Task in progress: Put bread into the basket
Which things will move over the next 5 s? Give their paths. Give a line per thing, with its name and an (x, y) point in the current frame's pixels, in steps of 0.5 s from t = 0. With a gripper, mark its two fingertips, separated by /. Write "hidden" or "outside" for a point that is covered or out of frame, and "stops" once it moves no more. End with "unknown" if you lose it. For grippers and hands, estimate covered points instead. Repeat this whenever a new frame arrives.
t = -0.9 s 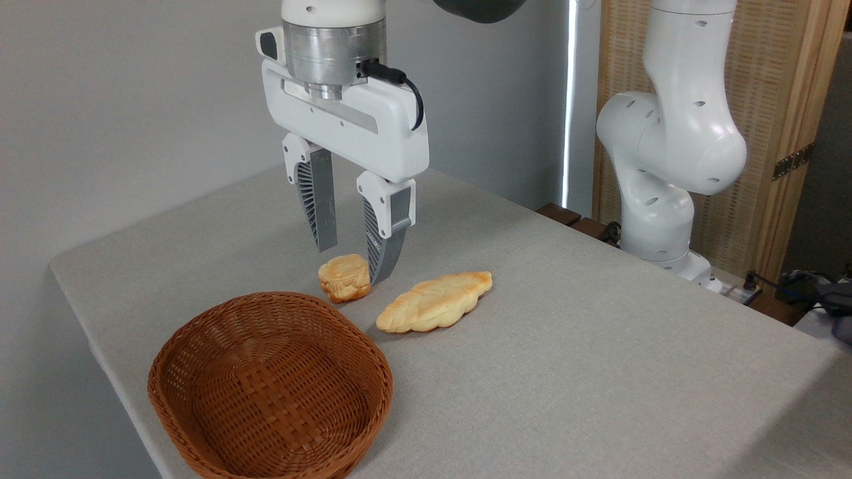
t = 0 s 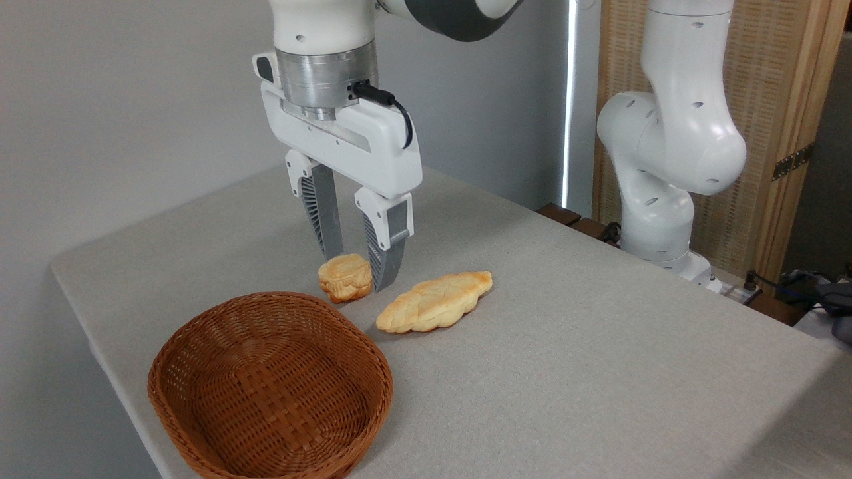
round bread bun: (346, 278) (346, 278) (346, 278) (346, 278) (346, 278) (347, 279) (345, 279) (330, 261) (293, 267) (259, 305) (250, 331)
white gripper with grey fingers: (334, 258)/(383, 289) (334, 247)/(371, 279) (341, 242)/(367, 274) (340, 248)/(360, 279) (338, 262)/(357, 291) (338, 267)/(358, 298) (340, 269)/(354, 292) (326, 253)/(339, 274) (287, 259)/(308, 281) (251, 295)/(275, 321) (241, 322)/(266, 349)

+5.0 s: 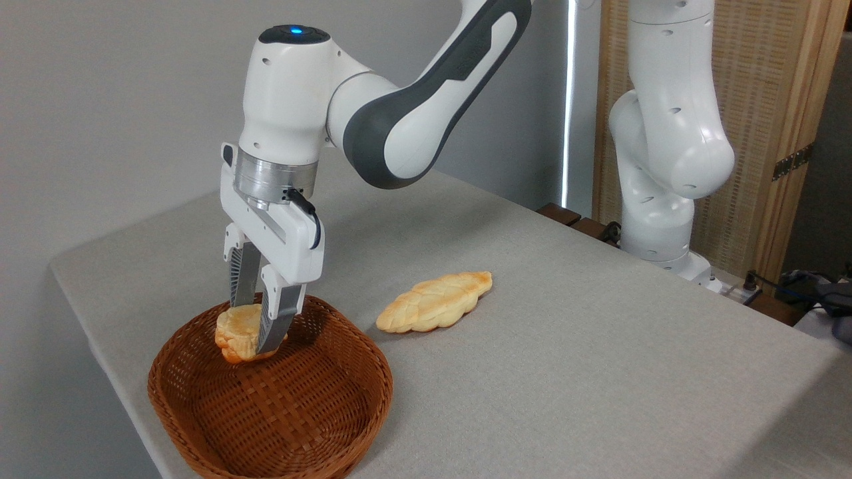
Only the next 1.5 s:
round bread bun: (250, 333) (250, 349) stops
white gripper with grey fingers: (241, 323)/(266, 351) (235, 313)/(266, 350) (266, 282)/(304, 320) (318, 258)/(364, 291)

